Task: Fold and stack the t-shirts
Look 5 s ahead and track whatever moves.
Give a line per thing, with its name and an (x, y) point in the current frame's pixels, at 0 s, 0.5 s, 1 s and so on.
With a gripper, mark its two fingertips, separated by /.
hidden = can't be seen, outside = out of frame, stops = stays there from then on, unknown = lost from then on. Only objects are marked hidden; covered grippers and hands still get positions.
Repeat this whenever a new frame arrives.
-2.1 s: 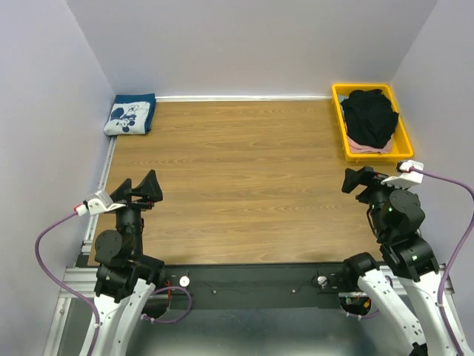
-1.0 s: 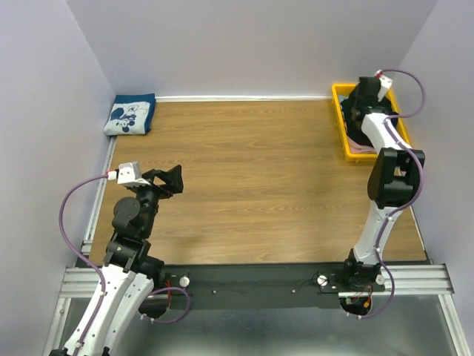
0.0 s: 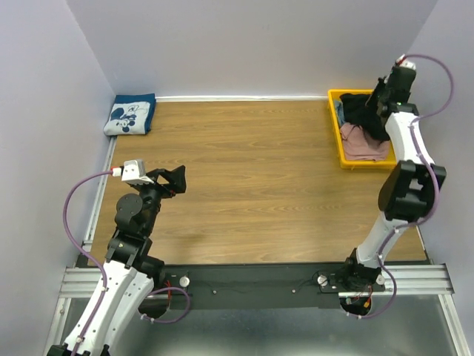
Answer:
black t-shirt: (367, 113) (341, 99) (223, 162) (206, 179) (201, 184) (201, 184) (202, 182) (207, 171) stops
robot's left gripper: (159, 169)/(183, 165) (159, 168)/(184, 165) (159, 168)/(183, 165) (160, 169)/(184, 165) (171, 186)/(193, 178) (154, 195)/(172, 180) (161, 178)/(171, 172) (184, 141)/(195, 138) (198, 135)/(218, 138) (218, 179)/(235, 190) (221, 194)/(234, 204)
robot's right gripper: (371, 99)/(371, 99) (335, 63)/(335, 63) (217, 143)/(233, 137) (297, 151)/(317, 153) (326, 152)/(344, 158) (275, 147)/(290, 150) (261, 162)/(266, 163) (296, 176)/(299, 178) (293, 176)/(305, 179) (286, 177)/(300, 179) (287, 179)/(300, 181)

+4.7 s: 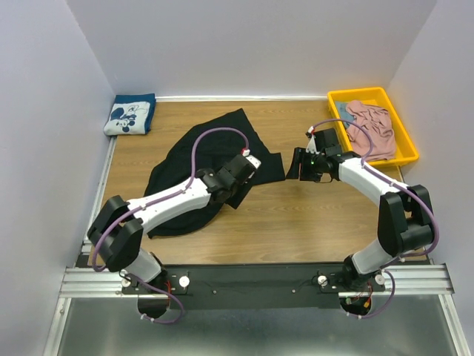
black t-shirt: (207, 171) (207, 171) (207, 171) (207, 170) (207, 169) (207, 169) (210, 165) (217, 124) (224, 79) (234, 132) (246, 187)
robot's left gripper: (220, 189)/(236, 200) (222, 195)/(230, 202) (224, 193)/(224, 193) (216, 187)/(216, 187) (212, 187)/(212, 187) (211, 186)/(211, 186) (197, 175)/(197, 175) (145, 78)/(145, 78) (72, 28)/(72, 28) (15, 28)/(15, 28) (169, 96)/(169, 96)
robot's right gripper: (286, 177)/(300, 179) (287, 179)/(300, 181) (285, 160)/(298, 160) (277, 152)/(287, 149) (273, 154)/(281, 152) (274, 154)/(278, 153) (277, 154)/(277, 154) (304, 77)/(304, 77) (378, 29)/(378, 29) (425, 46)/(425, 46) (329, 105)/(329, 105)

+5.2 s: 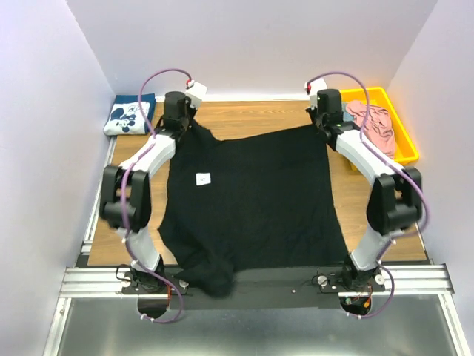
black t-shirt: (250, 202) (250, 182) (249, 174) (248, 175) (248, 176) (248, 176) (248, 177) (247, 179) (247, 179) (247, 181) (247, 192)
robot's left gripper: (182, 110)/(182, 110) (192, 100)/(192, 100) (182, 95)/(182, 95) (168, 78)/(187, 79) (159, 136)/(165, 134) (168, 162)/(168, 162) (165, 167)/(165, 167) (159, 169)/(162, 167) (173, 140)/(175, 140) (174, 151)/(174, 151) (169, 169)/(169, 169)
robot's right gripper: (323, 119)/(323, 119) (329, 121)/(329, 121) (330, 118)/(330, 118) (328, 110)/(343, 109) (307, 140)/(318, 144) (305, 163)/(315, 167) (310, 166)/(319, 171) (312, 157)/(322, 162) (306, 130)/(315, 135) (306, 131)/(314, 136) (307, 146)/(316, 152)

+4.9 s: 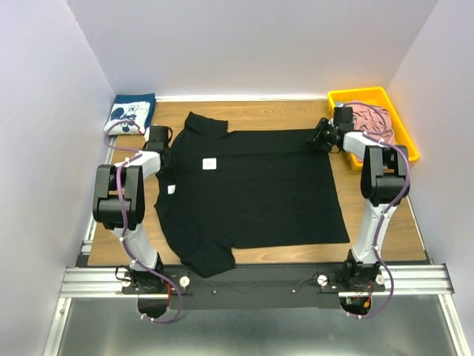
black t-shirt: (247, 191) (247, 201) (247, 203) (247, 202) (246, 201) stops
robot's left gripper: (169, 166)/(170, 166) (159, 167)/(170, 162) (166, 153)/(175, 150) (167, 151)/(175, 148) (165, 150)/(171, 148) (164, 150)/(174, 146) (170, 147)/(173, 146) (172, 146)/(172, 146) (172, 144)/(172, 144) (170, 137)/(170, 137) (167, 142)/(167, 142)
robot's right gripper: (306, 142)/(315, 148) (310, 149)/(320, 154) (312, 139)/(322, 144) (313, 145)/(323, 149) (316, 136)/(327, 138) (317, 130)/(329, 131) (315, 135)/(327, 135) (316, 134)/(322, 134) (317, 132)/(317, 132) (321, 128)/(321, 128) (327, 135)/(327, 135)

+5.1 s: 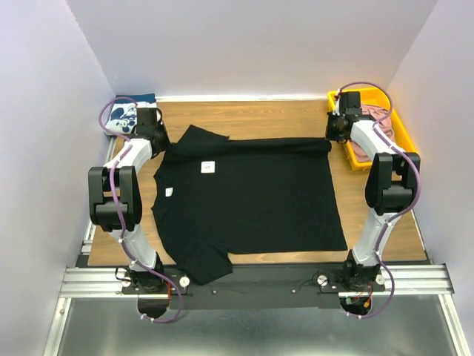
black t-shirt: (244, 200) (244, 202) (243, 208) stops
robot's left gripper: (167, 146)/(167, 146) (163, 151)/(163, 151) (165, 168)/(165, 168) (165, 171)/(165, 171) (165, 173)/(165, 173) (163, 171)/(164, 171) (158, 176)/(166, 173) (165, 155)/(179, 150) (179, 149)/(192, 147) (186, 148)/(186, 148) (184, 152)/(184, 152)
robot's right gripper: (328, 138)/(328, 138) (332, 144)/(332, 144) (332, 166)/(332, 166) (331, 171)/(331, 171) (328, 171)/(335, 174) (327, 161)/(343, 167) (311, 156)/(326, 161) (284, 161)/(299, 163) (277, 165)/(292, 166) (277, 166)/(292, 168) (274, 159)/(289, 160)

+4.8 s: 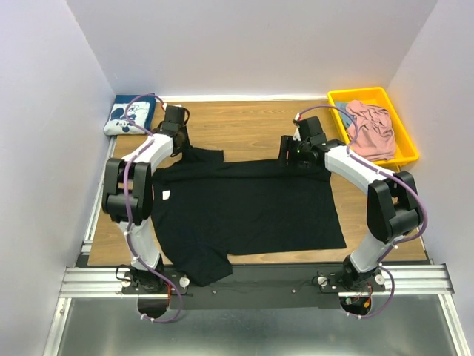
robot's left gripper: (184, 148)/(184, 148) (185, 182)/(185, 182) (188, 209)/(188, 209) (188, 210)/(188, 210) (186, 203)/(186, 203) (184, 198)/(184, 198) (183, 195)/(183, 195) (182, 194)/(182, 194) (180, 194)/(180, 194) (179, 192)/(179, 192) (181, 204)/(181, 204)
robot's right gripper: (276, 164)/(291, 165) (269, 154)/(284, 155) (259, 155)/(272, 156) (261, 167)/(273, 168) (276, 184)/(290, 186) (288, 192)/(302, 194) (316, 153)/(328, 160) (311, 185)/(321, 190) (316, 179)/(326, 184) (327, 168)/(335, 173) (323, 159)/(330, 163)

